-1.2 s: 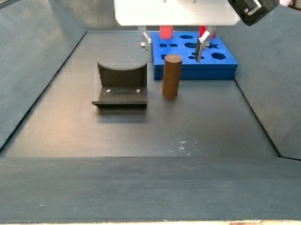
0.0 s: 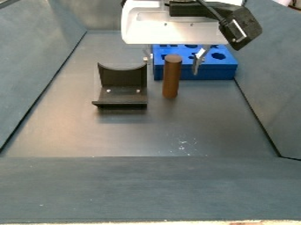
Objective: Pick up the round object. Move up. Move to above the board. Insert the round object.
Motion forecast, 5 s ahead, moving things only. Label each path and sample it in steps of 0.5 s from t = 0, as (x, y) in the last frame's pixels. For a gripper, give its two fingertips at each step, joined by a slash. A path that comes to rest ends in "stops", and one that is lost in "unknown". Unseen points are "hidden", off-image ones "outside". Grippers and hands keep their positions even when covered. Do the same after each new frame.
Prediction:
brown cylinder: (172, 77) (174, 77) (176, 77) (176, 76) (177, 76) (174, 62) (174, 38) (177, 8) hidden hidden hidden
gripper: (155, 72)/(191, 72) (159, 73)/(193, 73) (169, 74)/(184, 75) (168, 73)/(183, 74) (169, 74)/(184, 74) (165, 58)/(181, 60) (165, 31)/(183, 33) (167, 2)/(185, 3) outside outside outside

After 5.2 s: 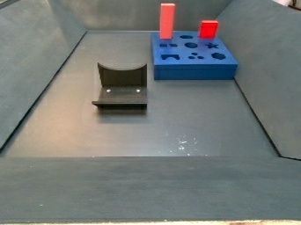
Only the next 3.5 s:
brown cylinder: hidden (180, 1) (190, 12) (193, 25) (193, 28) (196, 29) (194, 31) (193, 37)
gripper: outside outside (184, 8)/(198, 7) (186, 22)/(199, 22) (186, 25)/(198, 25) (190, 26)/(202, 25) (187, 29)/(200, 29) (187, 34)/(199, 35)

